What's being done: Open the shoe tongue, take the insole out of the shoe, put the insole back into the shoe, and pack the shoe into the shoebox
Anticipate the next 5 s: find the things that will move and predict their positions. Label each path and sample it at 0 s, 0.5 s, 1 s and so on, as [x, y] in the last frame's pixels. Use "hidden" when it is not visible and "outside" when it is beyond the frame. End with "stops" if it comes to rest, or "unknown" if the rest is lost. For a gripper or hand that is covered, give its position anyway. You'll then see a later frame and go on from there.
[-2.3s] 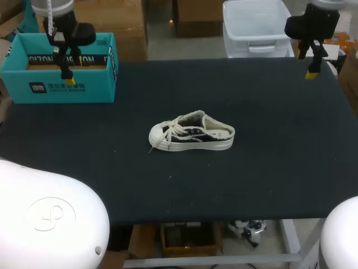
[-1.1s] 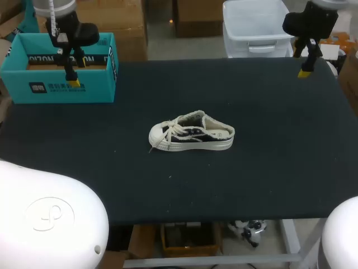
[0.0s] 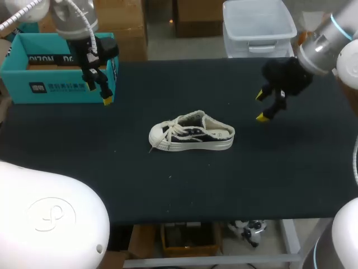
robot's left gripper: [100, 92] [105, 91] [119, 100] [131, 106] [135, 110] [135, 112] [136, 113] [150, 109] [179, 105] [196, 113] [198, 117]
robot's right gripper: [261, 107] [256, 114] [243, 126] [238, 134] [232, 136] [226, 135] stops

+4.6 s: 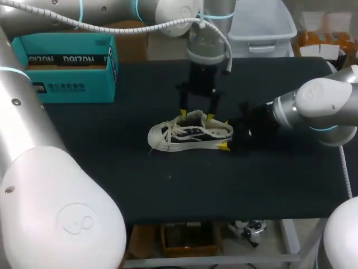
robot's left gripper: [196, 114] [198, 117] [191, 115] [165, 116] [157, 117] [166, 105] [176, 104] [180, 97] [188, 102] [191, 112] [197, 119]

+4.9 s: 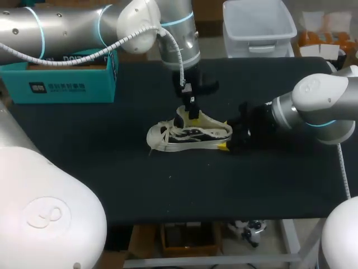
robot's left gripper: [197, 119] [196, 126] [193, 135] [195, 139] [194, 140] [192, 140] [193, 139] [193, 137] [194, 133] [196, 129] [201, 123]

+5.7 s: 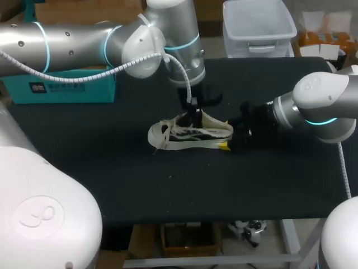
blue and white insole: [192, 134] [192, 134] [192, 134] [192, 134] [192, 134] [192, 134] [193, 132] [197, 129] [201, 125] [206, 120] [212, 114]
robot's left gripper: [200, 126] [200, 132] [200, 136] [201, 136] [202, 134] [203, 132] [204, 123] [207, 119] [211, 114] [219, 107] [215, 104]

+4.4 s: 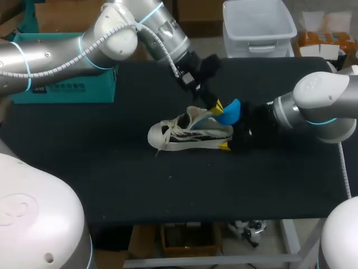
blue and white insole: [204, 121] [211, 117] [216, 104] [215, 96] [198, 96] [171, 99] [150, 102] [136, 105] [133, 108] [130, 111] [139, 103]
robot's left gripper: [219, 108] [216, 105] [219, 95] [217, 87] [199, 88] [172, 91] [148, 93] [135, 98] [132, 101] [132, 102] [140, 97]
robot's right gripper: [224, 136] [224, 136] [224, 136] [224, 136] [233, 134] [233, 116] [217, 107] [204, 110] [202, 113] stops

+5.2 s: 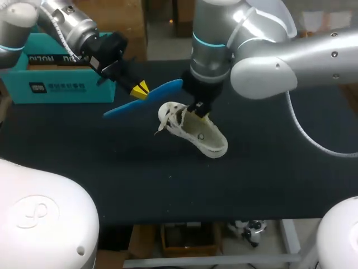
black and white canvas shoe: [193, 129] [196, 135] [197, 138] stops
blue and white insole: [144, 99] [153, 90] [156, 87] [163, 87] [172, 88] [175, 88] [173, 96] [176, 99] [178, 104] [182, 114] [191, 127]
robot's left gripper: [144, 92] [153, 82] [154, 78] [159, 78] [172, 78] [172, 77] [167, 87] [168, 90] [171, 96] [174, 105] [186, 121]
robot's right gripper: [204, 116] [207, 124] [207, 128] [213, 127] [225, 126] [226, 125] [229, 131] [233, 134] [232, 133] [229, 136] [223, 141]

